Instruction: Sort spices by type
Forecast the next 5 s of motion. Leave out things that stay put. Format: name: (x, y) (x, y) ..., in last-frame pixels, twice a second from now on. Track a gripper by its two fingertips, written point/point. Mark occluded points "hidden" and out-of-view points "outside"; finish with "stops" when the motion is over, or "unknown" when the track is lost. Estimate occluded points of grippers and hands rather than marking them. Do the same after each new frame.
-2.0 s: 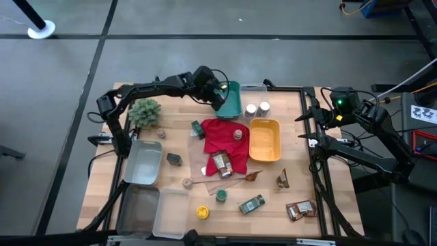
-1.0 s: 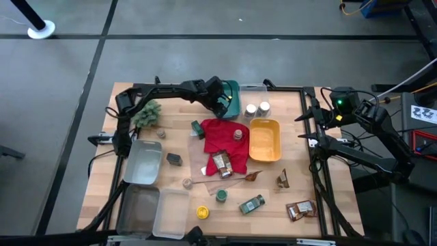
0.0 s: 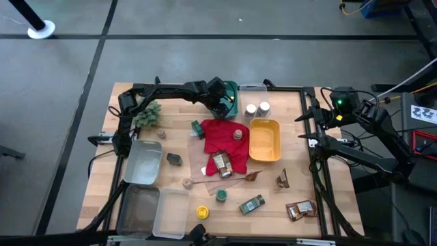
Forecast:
small spice jar with pinkish lid: (238, 135) (238, 135) (238, 135) (238, 135) (238, 135) (238, 135) (238, 135) (238, 135) (236, 132) (231, 118) (233, 101)
robot's left gripper: (220, 104)/(225, 110) (228, 95)/(233, 101) (227, 91)/(231, 98) (216, 96)/(220, 104) (210, 107)/(214, 114) (209, 109)/(213, 116) stops
robot's right gripper: (297, 137)/(294, 122) (298, 140)/(292, 125) (270, 124)/(269, 111) (247, 129)/(247, 118) (240, 136)/(240, 126) (238, 137)/(239, 128) (238, 138)/(238, 130) (237, 137)/(237, 131) (235, 134)/(235, 127) (229, 120)/(229, 112) (232, 104)/(234, 97)

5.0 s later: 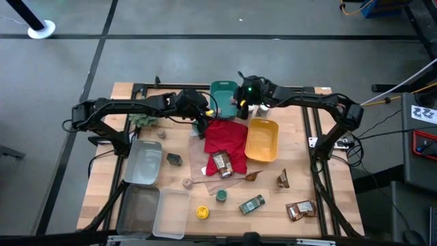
small spice jar with pinkish lid: (233, 101) (231, 108) (230, 109) stops
robot's left gripper: (210, 110)/(213, 118) (210, 110)/(214, 118) (210, 110)/(214, 117) (208, 111)/(212, 119) (204, 108)/(208, 115) (186, 112)/(191, 118) (160, 126)/(168, 128) (155, 133)/(164, 134) (154, 131)/(163, 131) (157, 131)/(166, 132) (161, 130)/(167, 131)
robot's right gripper: (232, 104)/(234, 97) (230, 111)/(231, 104) (229, 112)/(231, 105) (229, 113)/(231, 105) (230, 114)/(232, 104) (229, 113)/(231, 102) (227, 106)/(229, 94) (230, 99)/(232, 87) (237, 97)/(239, 85) (241, 95)/(243, 82) (251, 93)/(254, 79)

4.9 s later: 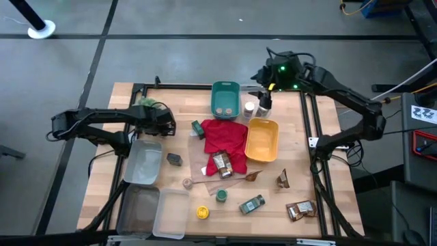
robot's left gripper: (158, 131)/(165, 132) (181, 114)/(186, 115) (208, 92)/(213, 94) (217, 92)/(222, 94) (217, 96)/(222, 98) (217, 95)/(223, 98) (223, 97)/(228, 101) (223, 98)/(228, 102) (222, 100)/(227, 104) stops
robot's right gripper: (249, 93)/(252, 79) (259, 91)/(262, 77) stops

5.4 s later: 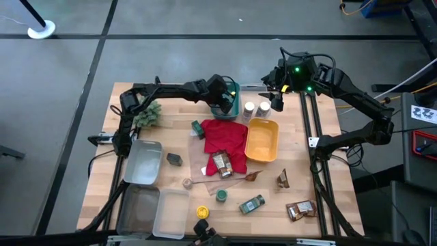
small brown spice packet: (253, 176) (253, 176) (253, 176) (253, 176) (253, 176) (253, 176) (253, 176) (252, 177) (250, 178) (249, 179) (251, 167)
robot's left gripper: (224, 99)/(229, 103) (224, 99)/(229, 103) (224, 98)/(230, 103) (226, 94)/(231, 100) (226, 115)/(229, 124) (229, 130)/(229, 139) (230, 133)/(230, 143) (230, 138)/(230, 147) (230, 147)/(230, 157) (235, 155)/(234, 165) (235, 151)/(235, 161)
robot's right gripper: (259, 94)/(262, 80) (259, 94)/(262, 80) (259, 106)/(261, 93) (255, 119)/(256, 107) (259, 135)/(254, 124) (262, 160)/(256, 148) (259, 171)/(256, 158) (257, 180)/(254, 167) (256, 176)/(255, 174) (252, 176)/(251, 176) (256, 162)/(256, 162)

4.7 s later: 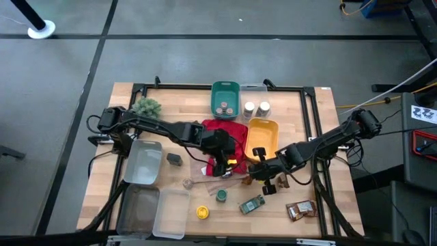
small brown spice packet: (249, 180) (253, 159) (258, 138) (260, 128) (260, 131) stops
robot's left gripper: (235, 154)/(234, 164) (235, 151)/(235, 161) (236, 151)/(235, 161) (236, 151)/(235, 161) (236, 151)/(235, 161) (235, 151)/(235, 161) (227, 140)/(228, 149) (221, 134)/(224, 142) (221, 139)/(223, 147) (223, 143)/(223, 152) (224, 150)/(224, 158)
robot's right gripper: (251, 176)/(251, 175) (262, 150)/(262, 150) (266, 128)/(267, 128) (262, 125)/(262, 125) (263, 126)/(263, 126) (263, 129)/(264, 124) (268, 129)/(269, 123) (263, 122)/(265, 116) (260, 124)/(261, 117) (260, 136)/(260, 129) (260, 144)/(260, 137)

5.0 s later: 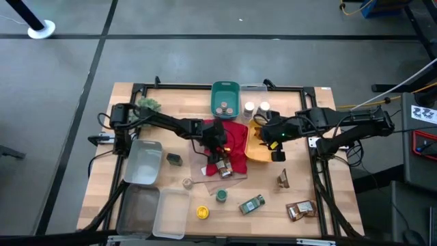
brown spice packet with white label: (223, 165) (224, 167) (225, 169) (225, 174) stops
robot's left gripper: (224, 150)/(224, 158) (224, 155)/(224, 162) (226, 156)/(226, 161) (225, 162)/(225, 166) (225, 163)/(225, 166) (225, 163)/(224, 166) (225, 164)/(224, 167) (225, 165)/(223, 168) (223, 165)/(222, 169) stops
robot's right gripper: (260, 144)/(260, 137) (260, 144)/(260, 137) (259, 146)/(259, 138) (258, 149)/(257, 142) (247, 153)/(248, 147) (240, 159)/(242, 154) (233, 169)/(235, 163) (229, 172)/(231, 167) (227, 172)/(230, 166) (225, 171)/(228, 166) (226, 169)/(226, 169)

